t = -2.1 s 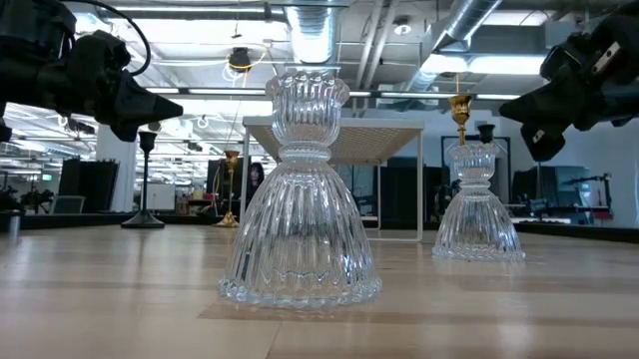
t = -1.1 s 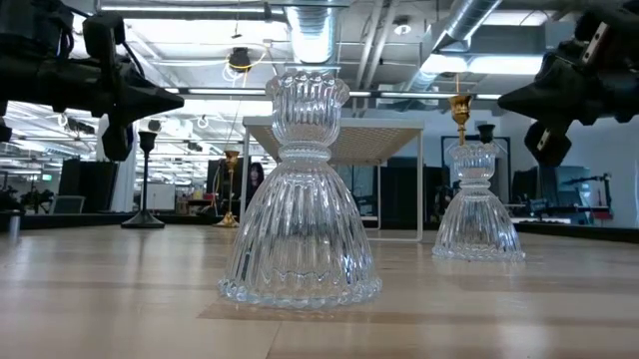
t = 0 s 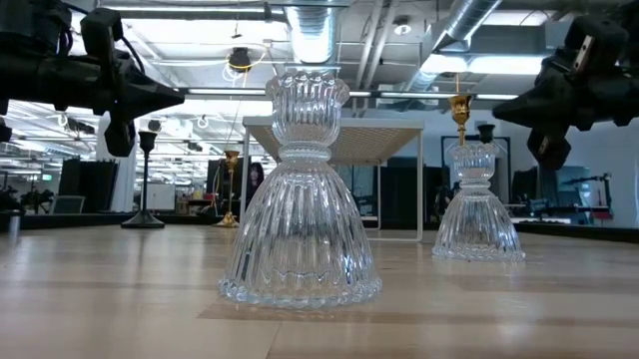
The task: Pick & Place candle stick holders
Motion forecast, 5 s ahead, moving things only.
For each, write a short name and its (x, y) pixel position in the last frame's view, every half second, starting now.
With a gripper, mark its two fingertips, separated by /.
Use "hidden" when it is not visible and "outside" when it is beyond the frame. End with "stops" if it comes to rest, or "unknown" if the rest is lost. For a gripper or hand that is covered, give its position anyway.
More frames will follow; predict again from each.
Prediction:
robot's left gripper: (182, 101)/(182, 100) (182, 96)/(182, 96) (195, 36)/(195, 36) (230, 52)/(230, 51) (230, 27)/(230, 27) stops
robot's right gripper: (494, 113)/(494, 113) (489, 87)/(489, 87) (502, 35)/(502, 35) (501, 81)/(501, 81) (508, 113)/(508, 113) (502, 142)/(502, 142) (504, 163)/(504, 163) (493, 167)/(505, 171) (465, 172)/(485, 176) (472, 180)/(481, 181) (473, 176)/(473, 176)

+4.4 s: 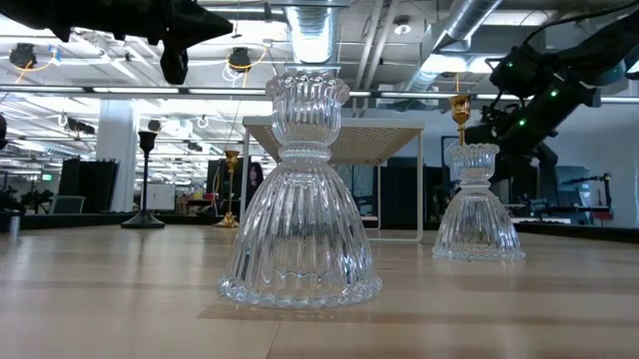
black candlestick holder: (486, 178) (484, 178) (472, 141) (423, 103) (380, 75) (357, 84) (335, 93) (316, 101) (317, 101) (325, 96) (340, 76)
robot's right gripper: (470, 180)/(483, 182) (474, 180)/(475, 180) (468, 138)/(468, 138) (429, 74)/(429, 74) (371, 79)/(371, 79) (324, 74)/(324, 74) (309, 98)/(309, 98) (314, 102)/(314, 102) (308, 97)/(308, 97) (324, 102)/(324, 102) (340, 78)/(340, 78)

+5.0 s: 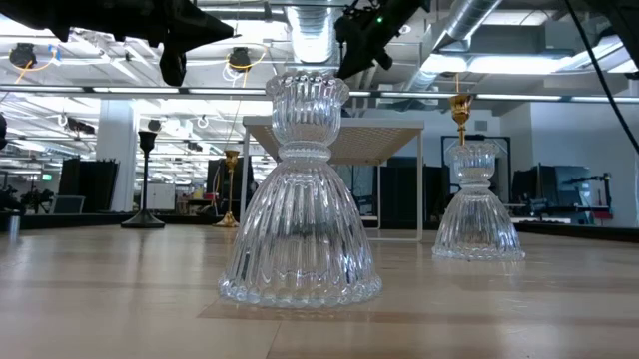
black candlestick holder: (340, 76) (352, 65) (358, 75) (364, 85) (362, 92) (361, 98) stops
robot's right gripper: (340, 78)/(340, 78) (350, 64)/(350, 64) (377, 56)/(377, 56) (362, 79)/(362, 79) (358, 84)/(358, 84) (356, 98)/(356, 98) (357, 99)/(357, 99) (355, 98)/(357, 99) (352, 95)/(355, 97) (350, 93)/(357, 98) (363, 85)/(371, 92)

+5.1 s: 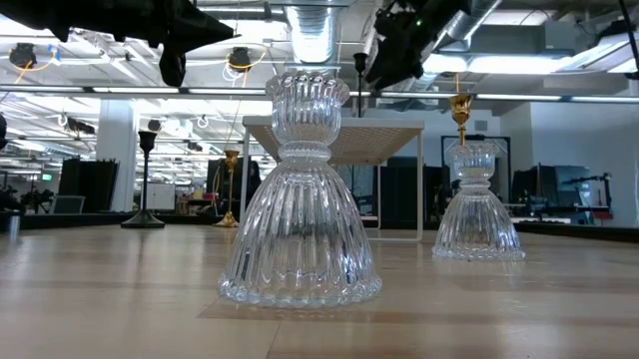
robot's left gripper: (231, 33)/(231, 33) (231, 33)/(231, 33) (231, 33)/(231, 33) (231, 33)/(231, 33) (231, 33)/(231, 33) (231, 33)/(231, 33) (231, 32)/(231, 32) (231, 37)/(231, 37) (198, 40)/(198, 39) (192, 37)/(192, 37) (197, 64)/(197, 64)
robot's right gripper: (367, 80)/(374, 87) (404, 71)/(410, 76) (429, 73)/(435, 79) (434, 65)/(434, 65) (436, 6)/(436, 6) (423, 62)/(423, 62) (418, 73)/(418, 73) (419, 73)/(419, 73) (420, 75)/(420, 75) (415, 93)/(415, 93) (415, 91)/(415, 91)

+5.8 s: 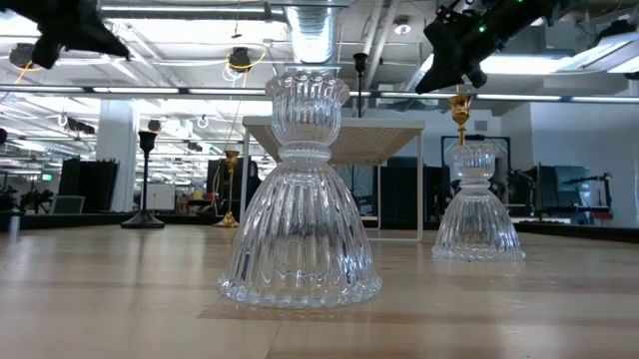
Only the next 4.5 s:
robot's left gripper: (130, 63)/(130, 63) (118, 119)/(118, 119) (122, 122)/(122, 122) (127, 136)/(127, 136) (159, 153)/(159, 153) (143, 175)/(143, 175) (133, 177)/(134, 177) (133, 177)/(136, 177) (120, 181)/(143, 179) (110, 183)/(151, 179)

